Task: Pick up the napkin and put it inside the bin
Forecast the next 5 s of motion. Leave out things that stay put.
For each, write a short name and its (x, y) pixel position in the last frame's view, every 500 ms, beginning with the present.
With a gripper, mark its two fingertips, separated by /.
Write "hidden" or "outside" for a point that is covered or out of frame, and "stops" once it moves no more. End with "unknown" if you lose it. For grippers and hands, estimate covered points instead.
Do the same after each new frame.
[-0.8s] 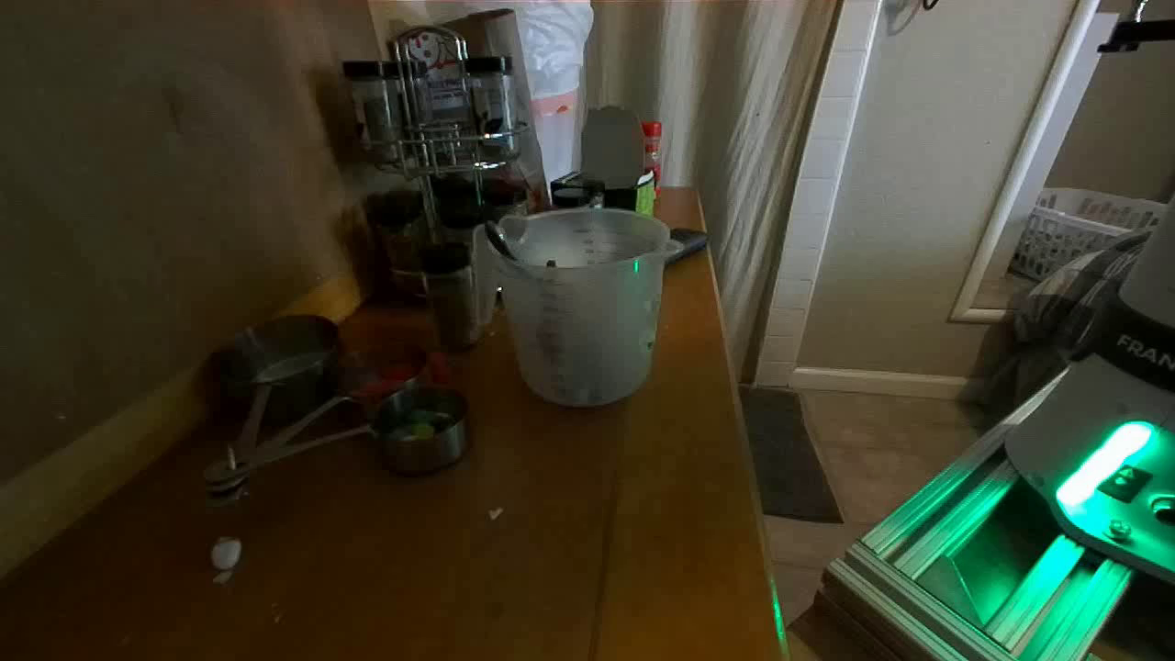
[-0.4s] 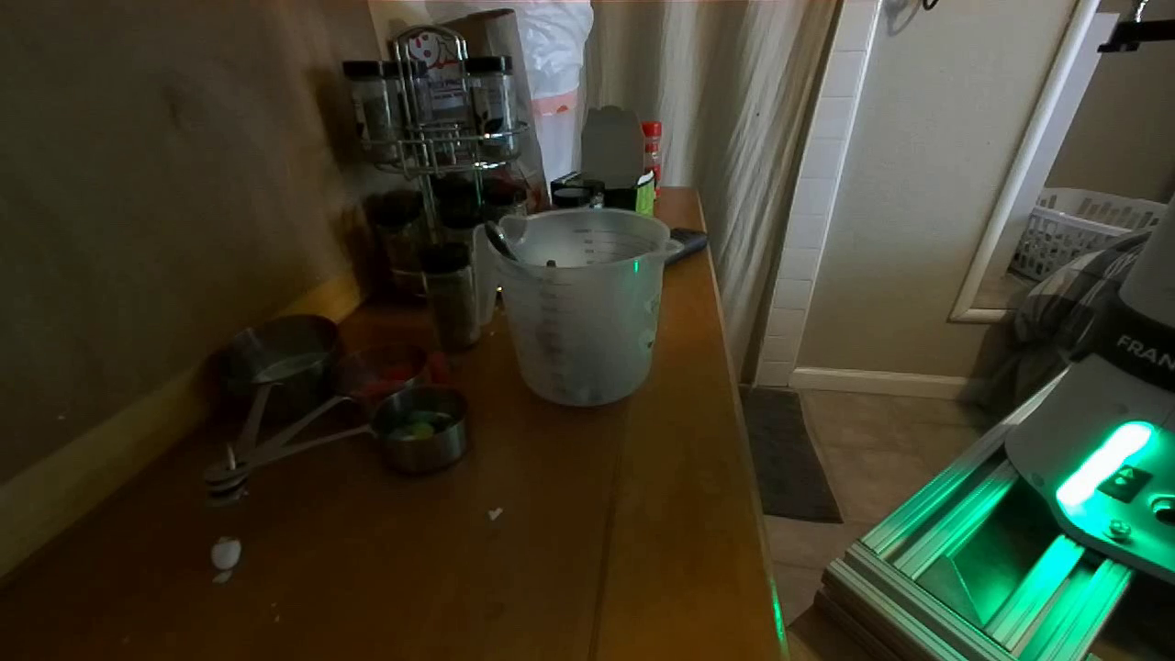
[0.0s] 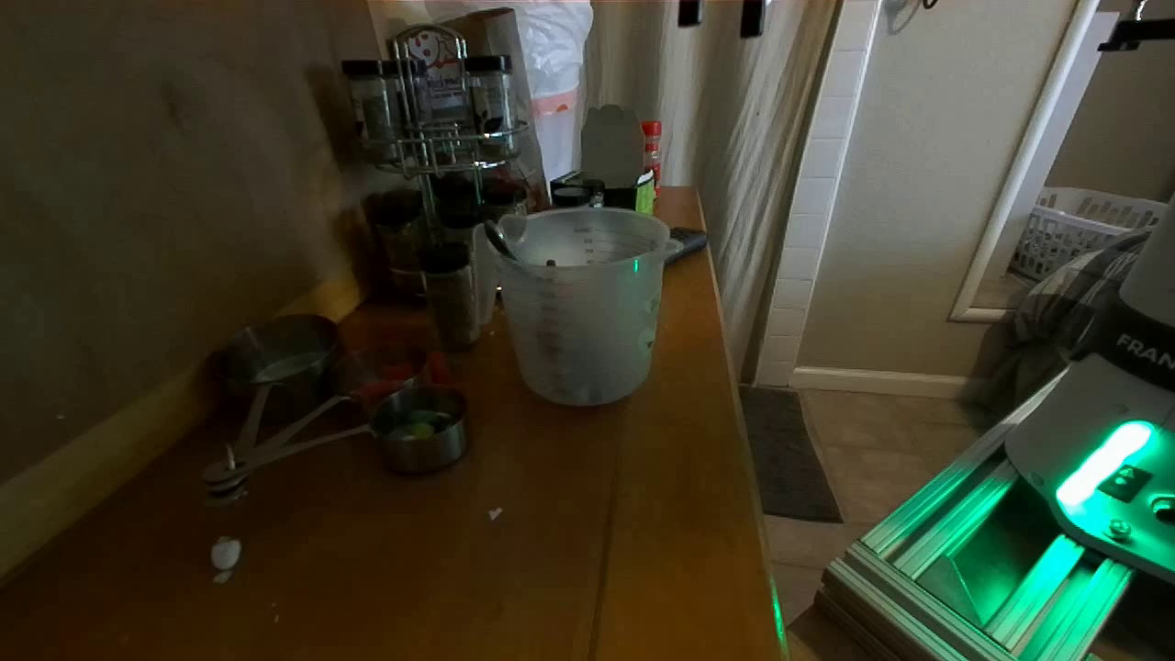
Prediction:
white napkin: hidden hidden hidden hidden hidden hidden hidden hidden (556, 213) (587, 116) (599, 41)
gripper: (751, 33)/(695, 25) (721, 154)/(666, 152) (677, 181)/(629, 180) (632, 234)/(584, 231) (612, 246)/(564, 246) (606, 261)/(561, 269) (594, 270)/(568, 278) (561, 267)/(557, 268) (571, 215)/(568, 215) (618, 125)/(616, 125) (639, 41)/(636, 40)

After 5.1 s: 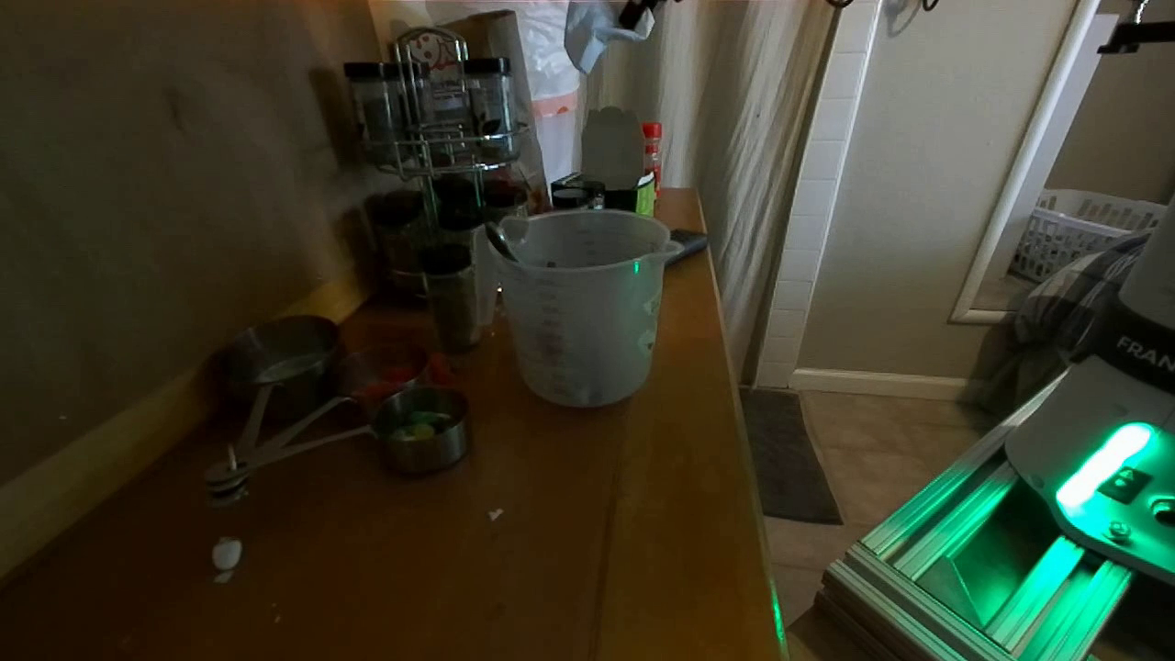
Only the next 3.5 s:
gripper: (627, 26)/(624, 25) outside outside outside outside outside outside outside

